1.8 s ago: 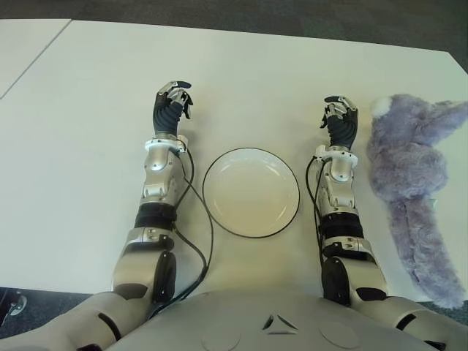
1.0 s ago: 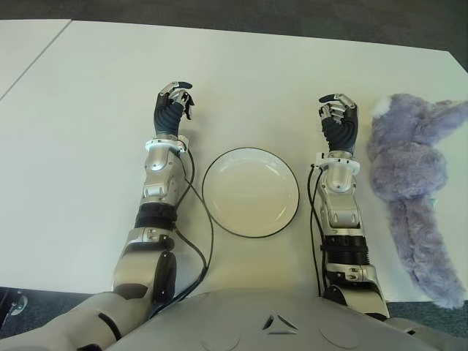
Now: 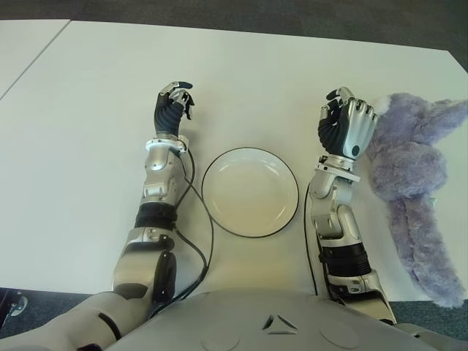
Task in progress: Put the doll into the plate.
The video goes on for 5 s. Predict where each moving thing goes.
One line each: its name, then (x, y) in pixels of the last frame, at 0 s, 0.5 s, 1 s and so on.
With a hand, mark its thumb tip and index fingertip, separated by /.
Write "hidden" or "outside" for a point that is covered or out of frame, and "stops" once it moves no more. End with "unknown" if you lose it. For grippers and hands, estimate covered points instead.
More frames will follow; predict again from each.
right robot hand: (325, 106)/(327, 97) (333, 108)/(336, 97) (319, 114)/(352, 90) (315, 119)/(362, 89) (325, 120)/(379, 91) (344, 119)/(404, 93) (361, 118)/(427, 96) (387, 118)/(454, 99) (391, 123)/(462, 103) (390, 125)/(457, 110) (388, 127)/(451, 116)

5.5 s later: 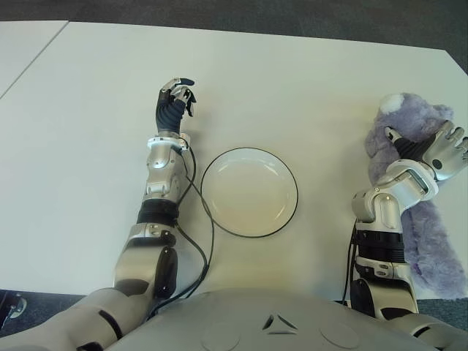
purple plush bunny: (412, 177) (409, 175) (405, 174) (401, 172) (391, 160) (380, 152) (372, 139) (365, 127) (360, 118) (358, 114) (357, 113)
right robot hand: (387, 129)/(446, 123) (379, 130)/(438, 121) (371, 131)/(429, 120) (363, 132)/(420, 118) (359, 124)/(398, 102) (352, 116)/(382, 95) (344, 106)/(369, 84) (336, 96)/(357, 75) (329, 91)/(345, 69) (327, 89)/(340, 66) (330, 88)/(345, 65)

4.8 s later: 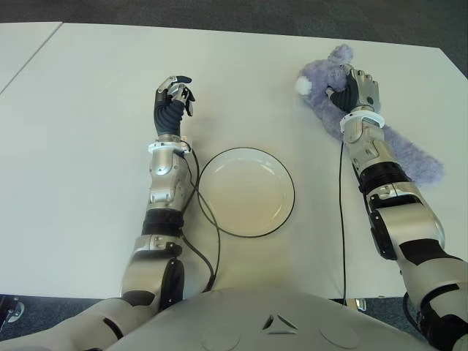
purple plush bunny: (358, 114) (357, 113) (350, 105) (335, 77) (332, 70) (329, 66) (321, 65) (306, 78) (295, 85) (282, 94) (270, 106)
left robot hand: (186, 90)/(191, 80) (186, 90)/(191, 80) (188, 92)/(193, 83) (188, 90)/(192, 81) (184, 89)/(188, 80) (183, 89)/(188, 80) (184, 88)/(189, 79) (181, 85)/(186, 75) (173, 78)/(179, 67) (171, 75)/(177, 65) (169, 76)/(175, 66)
right robot hand: (328, 88)/(342, 66) (331, 87)/(350, 64) (329, 79)/(347, 57) (324, 54)/(344, 25) (325, 49)/(344, 16) (322, 45)/(341, 6) (317, 45)/(336, 3) (305, 65)/(314, 19) (295, 77)/(300, 29) (284, 93)/(283, 44) (273, 109)/(267, 61)

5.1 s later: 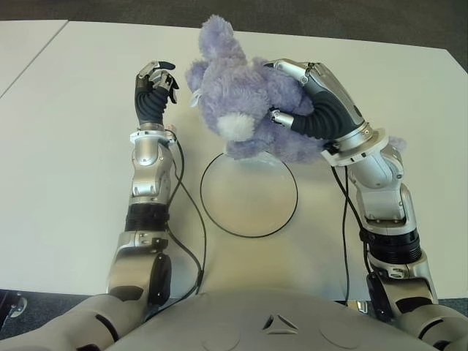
purple plush bunny: (268, 109) (262, 122) (262, 136) (263, 150) (265, 154) stops
right robot hand: (271, 112)/(264, 64) (262, 126)/(253, 81) (259, 137)/(249, 96) (256, 149)/(245, 112) (257, 152)/(248, 115) (258, 153)/(252, 116) (260, 153)/(256, 117) (260, 151)/(256, 115) (259, 149)/(256, 113) (259, 147)/(254, 111) (257, 147)/(251, 112)

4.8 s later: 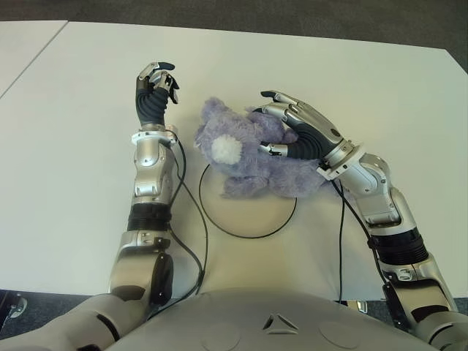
right robot hand: (258, 147)/(252, 111) (256, 148)/(249, 113) (250, 159)/(240, 119) (255, 161)/(239, 114) (263, 152)/(245, 102) (273, 132)/(255, 83) (280, 123)/(264, 74) (284, 125)/(268, 72) stops

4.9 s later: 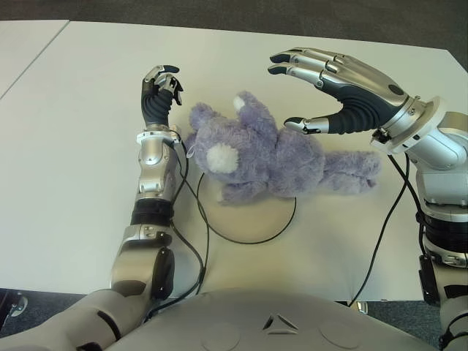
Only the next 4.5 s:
left robot hand: (173, 80)/(179, 70) (173, 80)/(178, 70) (173, 80)/(178, 70) (173, 80)/(178, 70) (173, 80)/(178, 70) (173, 80)/(178, 69) (174, 80)/(179, 69) (172, 80)/(177, 69) (173, 75)/(178, 64) (174, 69)/(179, 58)
right robot hand: (284, 123)/(268, 69) (284, 123)/(268, 69) (284, 123)/(268, 69) (284, 123)/(268, 69) (284, 123)/(268, 69) (301, 107)/(304, 39) (302, 117)/(306, 56) (303, 104)/(315, 42) (321, 83)/(347, 26) (339, 62)/(379, 10)

